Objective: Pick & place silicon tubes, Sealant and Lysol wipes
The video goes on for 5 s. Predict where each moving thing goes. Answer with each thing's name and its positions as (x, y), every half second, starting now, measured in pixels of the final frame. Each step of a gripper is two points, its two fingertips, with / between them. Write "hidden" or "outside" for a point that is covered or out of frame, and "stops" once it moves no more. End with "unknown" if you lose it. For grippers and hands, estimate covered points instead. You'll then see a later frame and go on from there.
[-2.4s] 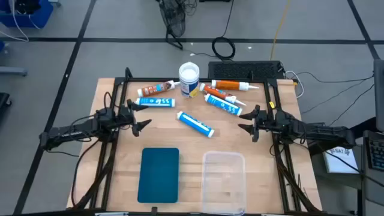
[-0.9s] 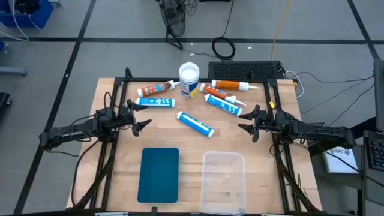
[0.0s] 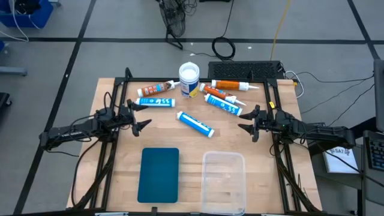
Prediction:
robot's right gripper: (237, 127)/(238, 120) (237, 127)/(238, 120) (237, 127)/(238, 120) (237, 127)/(238, 120) (237, 127)/(238, 120) (237, 127)/(238, 120) (237, 127)/(238, 120) (238, 123)/(238, 116) (243, 118)/(243, 110) (240, 107)/(244, 101) (230, 97)/(236, 91)

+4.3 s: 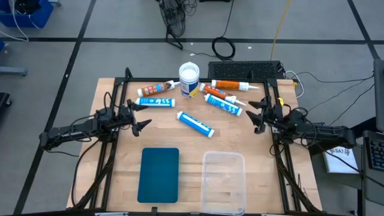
orange sealant tube: (232, 85) (232, 85) (232, 85) (232, 85) (232, 85) (232, 85) (232, 85) (232, 87) (232, 90) (232, 94) (232, 94)
blue silicone tube: (223, 105) (223, 105) (223, 105) (223, 105) (223, 105) (223, 105) (223, 105) (223, 106) (222, 108) (221, 110) (219, 113)
clear plastic tray: (224, 183) (224, 183) (224, 183) (223, 182) (222, 181) (222, 179) (221, 174) stops
robot's right gripper: (243, 113)/(245, 105) (235, 102)/(240, 96) (224, 95)/(228, 90) (223, 99)/(228, 94) (229, 92)/(233, 86) (238, 82)/(244, 78) (239, 81)/(245, 77) (245, 87)/(250, 83) (240, 91)/(245, 87) (238, 98)/(242, 92) (239, 104)/(243, 99)

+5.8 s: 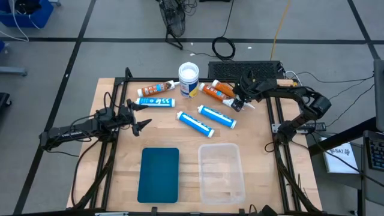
orange sealant tube: (231, 94) (234, 96) (233, 96) (233, 96) (233, 95) (232, 95) (231, 94) (230, 90) (228, 86) (224, 86) (217, 93)
robot's right gripper: (241, 107)/(246, 101) (239, 106)/(245, 100) (240, 106)/(245, 101) (239, 105)/(244, 100) (239, 105)/(244, 100) (238, 104)/(242, 99) (236, 103)/(240, 98) (235, 99)/(240, 94) (234, 93)/(239, 88) (227, 96)/(232, 90) (221, 102)/(224, 95)

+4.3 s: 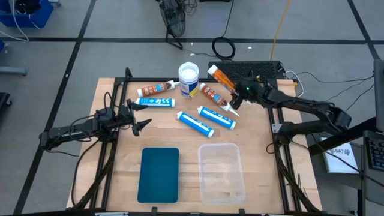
orange sealant tube: (227, 83) (220, 90) (212, 97) (208, 111) (214, 141) (221, 181) (227, 193) (234, 199) (236, 201) (235, 201) (226, 187)
robot's right gripper: (231, 93)/(236, 88) (223, 100)/(227, 93) (218, 107)/(221, 99) (213, 119)/(215, 111) (215, 150)/(213, 139) (221, 189)/(216, 177) (230, 204)/(225, 192) (231, 205)/(225, 193) (230, 205)/(225, 193) (230, 205)/(225, 193) (221, 188)/(220, 176)

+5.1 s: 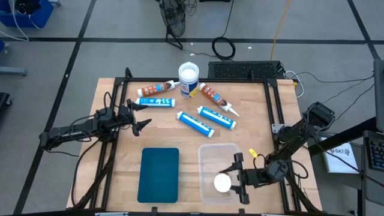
orange sealant tube: (223, 182) (209, 154) (201, 128) (195, 111) (194, 109) (194, 109) (194, 110) (194, 113) stops
robot's left gripper: (149, 107)/(153, 119) (149, 106)/(152, 118) (147, 102)/(149, 115) (152, 108)/(150, 120) (162, 108)/(161, 124) (190, 118)/(188, 136) (191, 107)/(194, 125) (187, 98)/(192, 116) (191, 102)/(193, 119) (197, 102)/(199, 119) (198, 106)/(199, 115)
robot's right gripper: (220, 185)/(218, 173) (207, 161)/(209, 150) (196, 129)/(199, 120) (194, 120)/(196, 111) (194, 117)/(196, 108) (194, 118)/(196, 109) (194, 120)/(196, 111) (194, 123)/(195, 114) stops

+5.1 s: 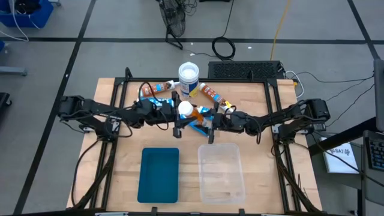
orange sealant tube: (194, 115) (169, 118) (158, 151) (159, 162) (181, 148) (197, 151) (205, 152) (207, 153) (210, 153) (219, 158) (224, 155)
clear plastic tray: (221, 173) (221, 173) (221, 173) (221, 173) (221, 173) (227, 174) (234, 174) (241, 175) (248, 176) (249, 176) (238, 177)
robot's left gripper: (197, 106)/(198, 116) (172, 110)/(173, 118) (165, 140)/(166, 147) (166, 150)/(168, 156) (189, 139)/(188, 147) (206, 143)/(204, 152) (209, 144)/(206, 154) (224, 150)/(220, 158) (219, 146)/(214, 156) (229, 154)/(222, 163) (233, 152)/(229, 160)
robot's right gripper: (194, 124)/(195, 115) (194, 125)/(195, 115) (194, 125)/(195, 115) (194, 125)/(195, 116) (207, 116)/(209, 107) (211, 117)/(213, 108) (211, 117)/(213, 109) (218, 113)/(220, 104) (221, 112)/(223, 104) (227, 109)/(229, 100) (227, 110)/(229, 102)

